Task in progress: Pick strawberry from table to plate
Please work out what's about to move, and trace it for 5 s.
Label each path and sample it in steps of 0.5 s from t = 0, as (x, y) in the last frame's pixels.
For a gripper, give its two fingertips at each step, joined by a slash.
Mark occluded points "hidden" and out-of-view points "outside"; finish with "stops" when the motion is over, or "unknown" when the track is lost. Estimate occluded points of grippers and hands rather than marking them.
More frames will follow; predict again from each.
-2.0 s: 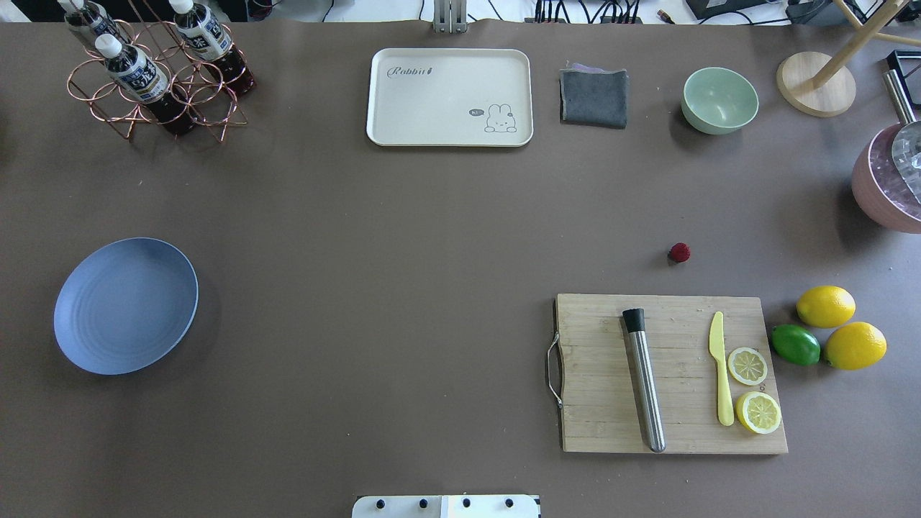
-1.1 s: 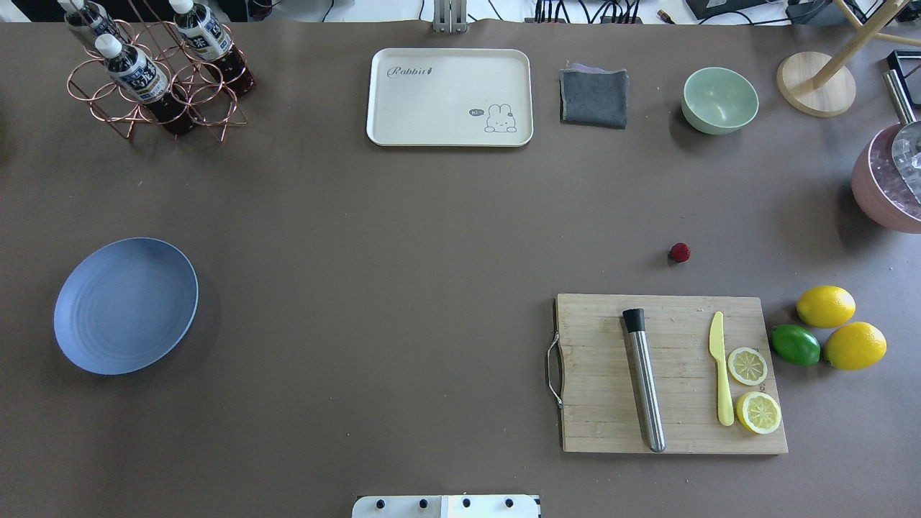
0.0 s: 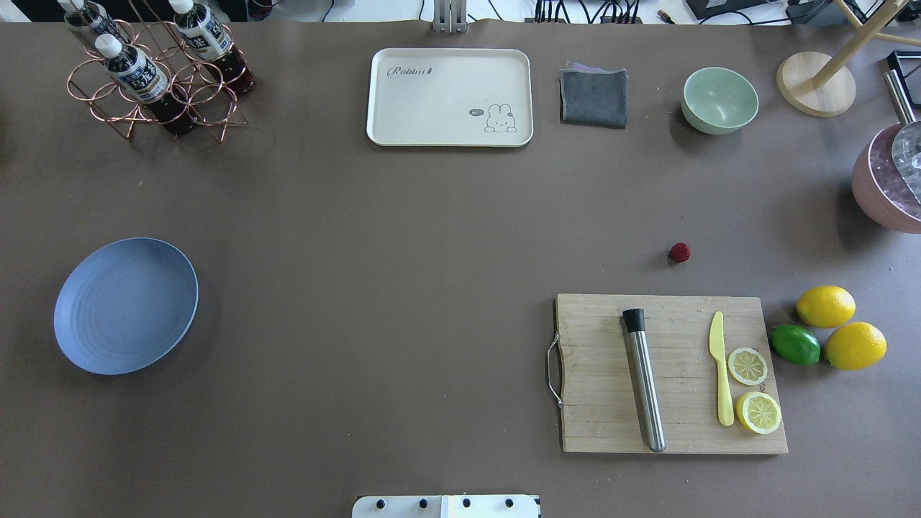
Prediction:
blue plate: (127, 305) (127, 305) (127, 305) (127, 305) (127, 305) (127, 305) (127, 305) (136, 304) (166, 288) (242, 248) (365, 243)
robot's left gripper: outside outside outside outside (20, 257)/(54, 274) (48, 281)/(78, 292) (61, 287)/(89, 298) (82, 287)/(92, 291) (111, 271)/(112, 272) (185, 236)/(186, 236) (308, 238)/(310, 238)

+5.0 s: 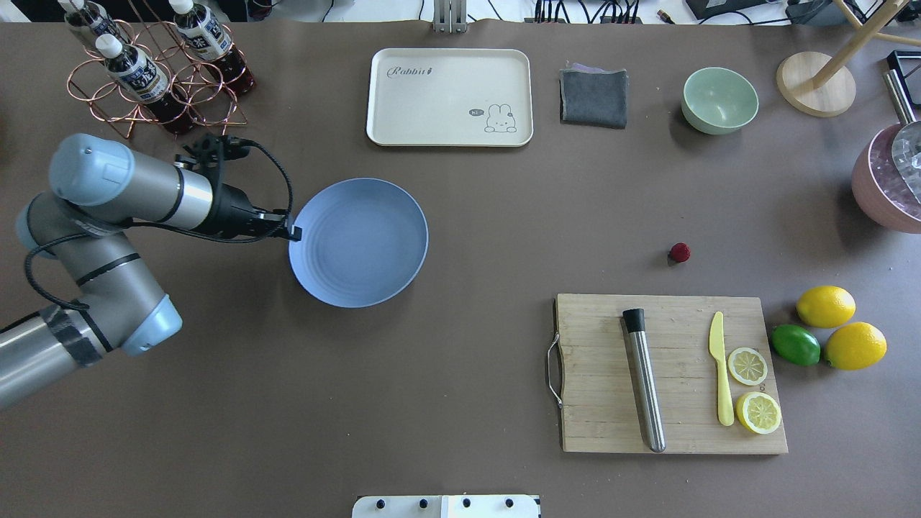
blue plate: (358, 242) (431, 255) (453, 258) stops
robot's left gripper: (300, 237)/(302, 237) (378, 250)/(380, 250) (385, 249)/(393, 248) (334, 232)/(378, 231) (187, 192)/(228, 199) outside/(37, 182) outside outside stops
robot's right gripper: outside outside outside outside (843, 198)/(898, 200) (746, 196)/(800, 201) (687, 204)/(739, 210) (657, 224)/(709, 228) (657, 242)/(706, 245) (657, 248)/(702, 252) (658, 251)/(697, 254)

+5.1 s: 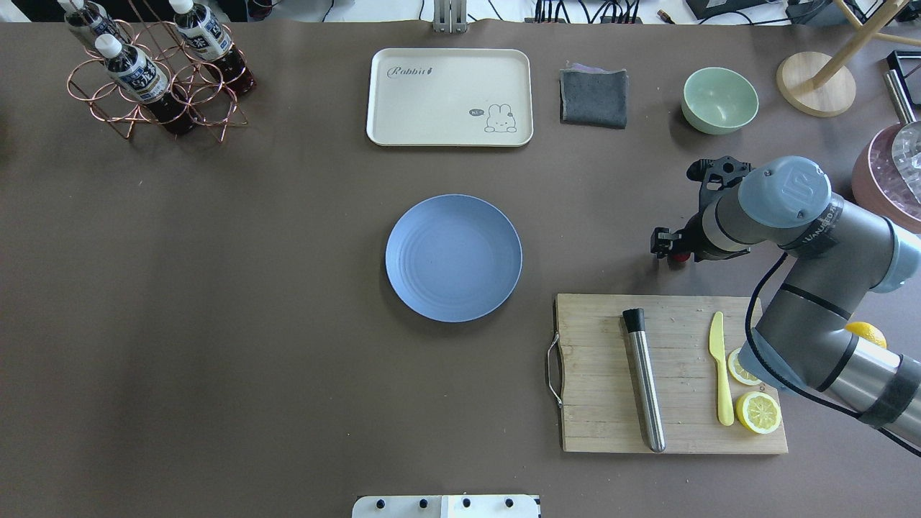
red strawberry: (679, 253) (673, 251) (631, 234) (576, 229) hidden hidden hidden hidden (463, 263) stops
robot's right gripper: (658, 252)/(694, 255) (658, 253)/(676, 255) (624, 236)/(642, 241) (545, 230)/(562, 238) (464, 240)/(479, 251) (452, 258)/(467, 268) (453, 262)/(468, 272) (445, 254)/(474, 273) (443, 222)/(489, 250) (532, 168)/(584, 187) (719, 154)/(779, 154)

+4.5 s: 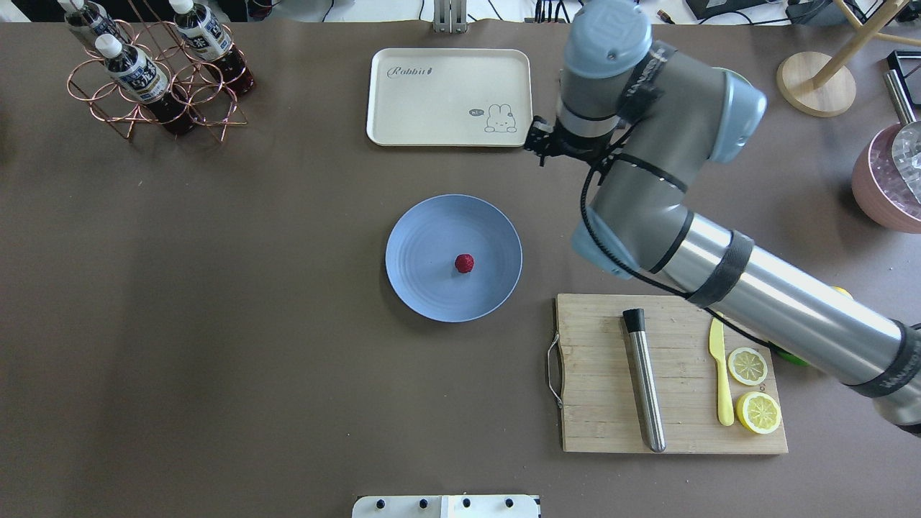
robot's right gripper: (546, 163)/(598, 181) (734, 157)/(794, 155) (917, 188)/outside outside outside outside stops

